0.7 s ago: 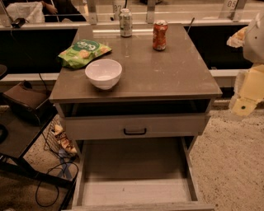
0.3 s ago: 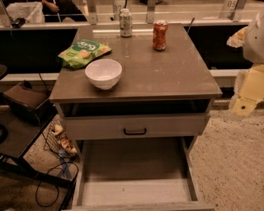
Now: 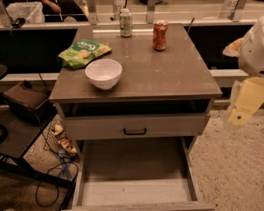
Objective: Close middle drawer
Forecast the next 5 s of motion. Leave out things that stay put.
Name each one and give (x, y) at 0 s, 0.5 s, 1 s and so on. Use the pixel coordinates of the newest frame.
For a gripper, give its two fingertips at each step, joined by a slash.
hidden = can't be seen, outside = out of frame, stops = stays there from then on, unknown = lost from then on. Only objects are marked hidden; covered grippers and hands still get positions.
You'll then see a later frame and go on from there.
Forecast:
robot gripper: (223, 53)/(231, 129) (219, 86)/(230, 163) (217, 124)/(226, 182) (216, 163)/(222, 195) (215, 202)/(217, 207) (214, 204)/(216, 209) outside outside outside outside outside

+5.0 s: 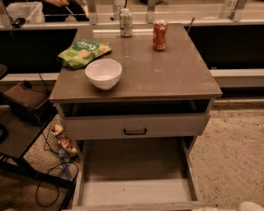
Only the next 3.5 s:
gray drawer with black handle: (135, 174) (135, 169) (134, 163) (134, 157) (134, 151) (134, 144) (134, 139) (134, 133)
robot gripper: outside (174, 207)/(174, 209) (171, 203)/(170, 206) (166, 196)/(166, 199) (161, 189)/(161, 192) (156, 179)/(156, 182) (155, 173)/(155, 176) (155, 162)/(155, 165)

